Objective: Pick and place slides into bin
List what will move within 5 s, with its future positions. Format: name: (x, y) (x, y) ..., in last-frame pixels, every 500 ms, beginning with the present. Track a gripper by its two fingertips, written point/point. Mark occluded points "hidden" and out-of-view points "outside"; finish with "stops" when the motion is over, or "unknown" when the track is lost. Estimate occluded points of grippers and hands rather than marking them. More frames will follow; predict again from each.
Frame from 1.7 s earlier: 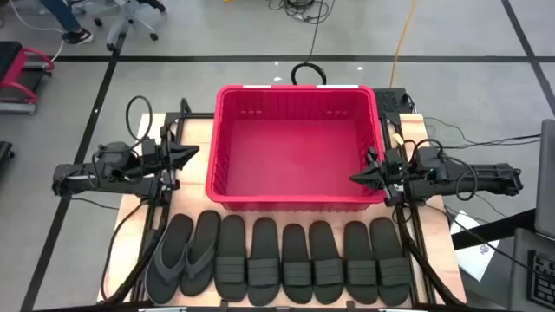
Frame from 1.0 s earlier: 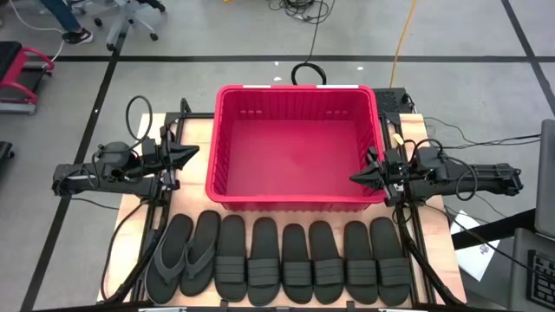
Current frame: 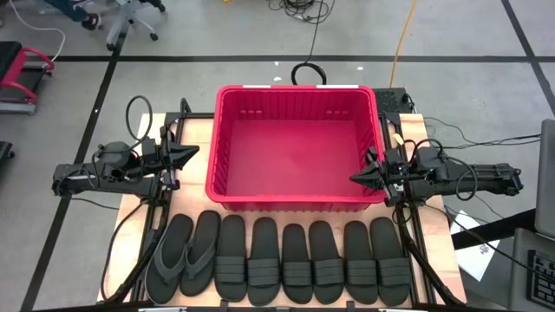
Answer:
robot's left gripper: (199, 148)/(199, 149) (199, 148)/(199, 149) (199, 148)/(199, 149) (197, 145)/(197, 146) (193, 142)/(193, 144) (199, 142)/(199, 143) (200, 137)/(200, 138) stops
robot's right gripper: (351, 178)/(351, 178) (351, 178)/(351, 178) (351, 178)/(351, 178) (348, 178)/(348, 178) (353, 170)/(352, 170) (379, 192)/(377, 190) (403, 231)/(403, 231) (403, 252)/(403, 251) (403, 262)/(403, 261) (397, 267)/(393, 260) (399, 269)/(395, 263)

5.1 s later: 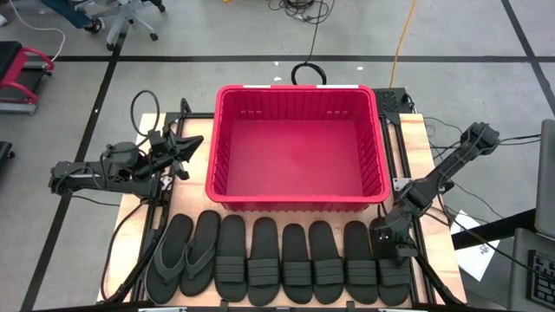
black slide sandal: (390, 261) (392, 262) (394, 264) (396, 270) (394, 276) (389, 280) (371, 190) (354, 137) (340, 130) (341, 143) (344, 148)
robot's left gripper: (204, 138)/(204, 139) (204, 138)/(204, 139) (204, 139)/(205, 139) (204, 139)/(205, 140) (204, 139)/(205, 140) (207, 146)/(207, 146) (209, 152)/(209, 153) (211, 155)/(211, 156) (211, 157)/(211, 158) (210, 149)/(210, 150) (209, 148)/(210, 149)
robot's right gripper: (398, 269)/(394, 264) (397, 270)/(397, 270) (399, 273)/(399, 273) (409, 277)/(409, 277) (404, 280)/(404, 280) (399, 290)/(399, 290) (373, 215)/(373, 215) (362, 132)/(362, 132) (344, 146)/(344, 146) (351, 158)/(351, 158) (347, 161)/(347, 161)

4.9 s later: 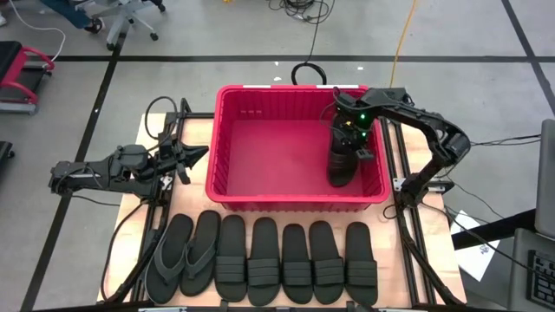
black slide sandal: (343, 148) (345, 149) (347, 149) (348, 151) (347, 158) stops
robot's right gripper: (348, 161)/(348, 161) (351, 155)/(351, 155) (353, 152)/(353, 152) (353, 159)/(353, 159) (349, 164)/(349, 164) (348, 164)/(348, 164) (351, 163)/(352, 163) (352, 163)/(353, 162) (351, 164)/(352, 158) (351, 156)/(352, 148) (354, 152)/(354, 152)

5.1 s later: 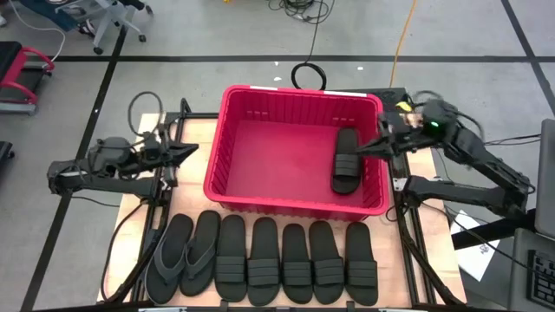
black slide sandal: (361, 263) (361, 263) (361, 263) (361, 263) (361, 263) (361, 263) (361, 263) (361, 263) (362, 267) (363, 270) (364, 275)
robot's left gripper: (198, 146)/(198, 146) (186, 143)/(186, 143) stops
robot's right gripper: (358, 152)/(358, 151) (350, 182)/(350, 182) (352, 201)/(352, 201) (370, 207)/(370, 207) (388, 253)/(388, 253) (386, 270)/(386, 270) (364, 264)/(364, 264) (368, 268)/(367, 265) (369, 276)/(365, 264) (371, 285)/(367, 276) (374, 294)/(373, 294)

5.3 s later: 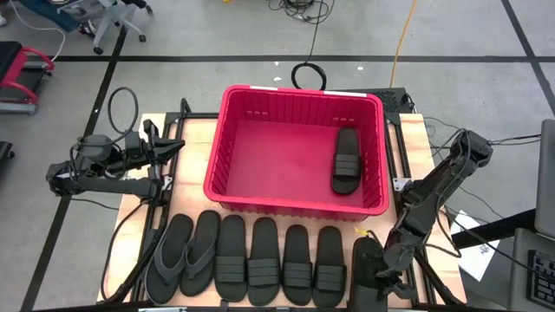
black slide sandal: (368, 283) (371, 237) (388, 134) (365, 122) (331, 127) (320, 144) (317, 154) (318, 156) (319, 161) stops
robot's left gripper: (185, 142)/(186, 144) (182, 145)/(182, 146) (191, 142)/(190, 142) (208, 150)/(208, 150) (211, 151)/(211, 152) (210, 147)/(210, 148) (208, 142)/(209, 143) stops
robot's right gripper: (381, 302)/(381, 302) (383, 256)/(383, 255) (383, 156)/(383, 156) (356, 144)/(356, 143) (331, 145)/(331, 145) (323, 161)/(323, 161) (321, 167)/(321, 166) (322, 162)/(322, 162) (324, 171)/(324, 171) (327, 169)/(327, 169) (328, 165)/(328, 165)

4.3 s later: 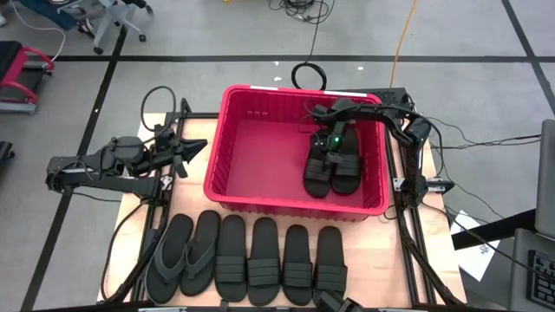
black slide sandal: (319, 164) (320, 162) (320, 160) (321, 157) (320, 153) stops
robot's right gripper: (325, 170)/(325, 170) (328, 168)/(328, 168) (325, 162)/(325, 161) (324, 160)/(323, 155) (318, 144)/(318, 136) (298, 141)/(298, 140) (298, 153)/(298, 153) (307, 155)/(307, 155) (310, 154)/(310, 154) (305, 136)/(305, 136) (322, 132)/(322, 132)

